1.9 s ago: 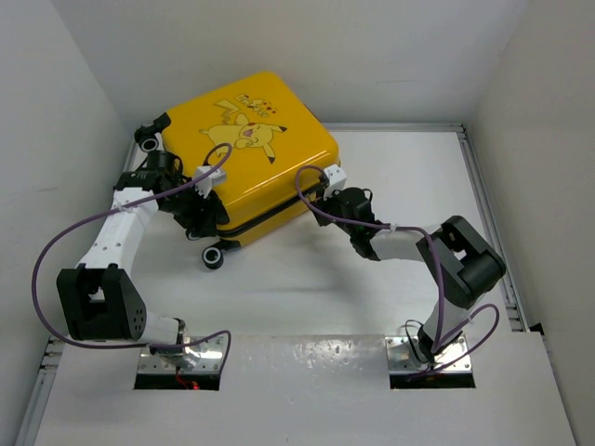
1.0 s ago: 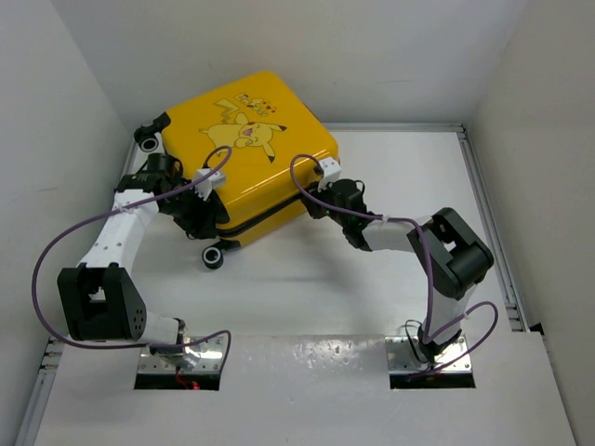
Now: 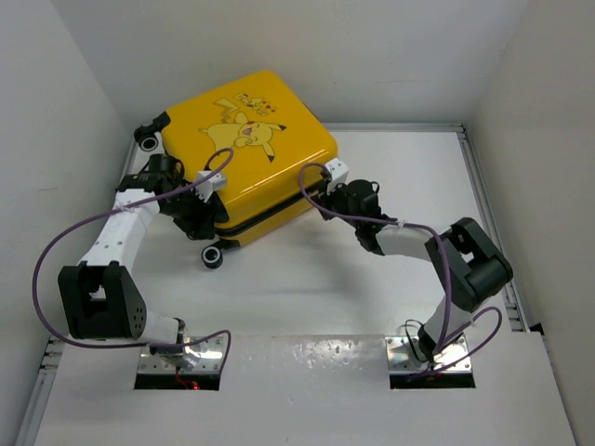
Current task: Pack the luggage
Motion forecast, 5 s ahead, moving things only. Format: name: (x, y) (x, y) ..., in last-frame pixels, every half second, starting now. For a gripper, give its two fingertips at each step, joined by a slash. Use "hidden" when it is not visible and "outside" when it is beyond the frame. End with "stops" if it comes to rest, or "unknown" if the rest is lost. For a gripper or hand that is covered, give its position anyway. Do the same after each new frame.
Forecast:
yellow Pikachu suitcase: (245, 159) (240, 149) (233, 144) (233, 144) (234, 144) (233, 145) (245, 154) (256, 163) (265, 172) (267, 181) (268, 184)
robot's left gripper: (199, 224)/(211, 235) (177, 204)/(188, 218) (155, 197)/(167, 210) (159, 195)/(173, 208) (158, 196)/(181, 206) (161, 194)/(184, 203) (162, 193)/(183, 204) (145, 179)/(169, 187) (140, 143)/(166, 150) (159, 182)/(176, 192) (177, 213)/(194, 229)
robot's right gripper: (313, 196)/(313, 196) (324, 180)/(324, 180) (326, 155)/(326, 155) (308, 117)/(308, 117) (316, 123)/(330, 124) (336, 114)/(341, 120) (305, 137)/(309, 145) (314, 159)/(315, 161) (314, 243)/(317, 243) (345, 224)/(350, 221) (339, 244)/(348, 237)

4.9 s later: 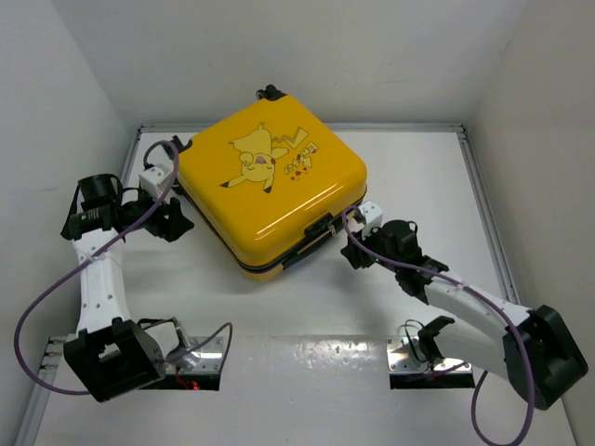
yellow Pikachu suitcase: (268, 184) (268, 184) (268, 184) (268, 184) (268, 184) (268, 184) (268, 184) (268, 184) (268, 184) (261, 181) (247, 172)
robot's left gripper: (176, 210)/(193, 223) (180, 218)/(196, 238) (200, 207)/(212, 231) (294, 250)/(296, 272) (320, 260)/(326, 273) (321, 249)/(328, 260) (322, 251)/(330, 266) (321, 240)/(331, 264) (313, 245)/(321, 261) (304, 253)/(304, 253) (250, 259)/(250, 260)
robot's right gripper: (342, 249)/(351, 242) (327, 234)/(335, 227) (327, 230)/(327, 230) (333, 230)/(333, 230) (336, 226)/(336, 226) (337, 225)/(337, 225) (338, 223)/(338, 223) (338, 224)/(338, 223) (337, 223)/(337, 223) (343, 220)/(344, 220) (341, 216)/(341, 216)

